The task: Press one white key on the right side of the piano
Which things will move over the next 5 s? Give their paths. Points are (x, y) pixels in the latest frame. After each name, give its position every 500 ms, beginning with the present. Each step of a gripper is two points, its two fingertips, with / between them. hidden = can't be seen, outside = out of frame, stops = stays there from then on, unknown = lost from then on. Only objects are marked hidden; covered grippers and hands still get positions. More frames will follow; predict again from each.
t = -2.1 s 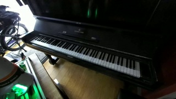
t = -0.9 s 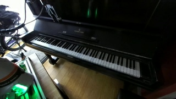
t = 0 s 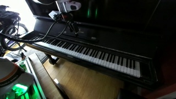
gripper: (77, 36)/(72, 32) (83, 41)/(76, 38) (92, 50)/(83, 48) (95, 53)/(86, 50) (95, 55)/(86, 52) (95, 58)/(89, 56) (94, 59)/(94, 59) (97, 60)/(97, 60) (99, 62)/(99, 62) (101, 63)/(101, 63) (102, 63)/(102, 63)

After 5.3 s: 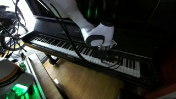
gripper: (102, 63)/(102, 63) (102, 63)/(102, 63) (102, 63)/(102, 63) (102, 64)/(102, 64) (102, 64)/(102, 64) (103, 63)/(103, 63) (105, 60)/(105, 60) (108, 56)/(103, 55) (111, 53)/(100, 51) (110, 49)/(99, 46) (109, 46)/(97, 43)

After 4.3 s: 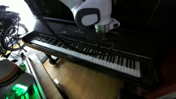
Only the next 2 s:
gripper: (110, 50)/(99, 48) (109, 47)/(98, 44) (109, 44)/(97, 42) stops

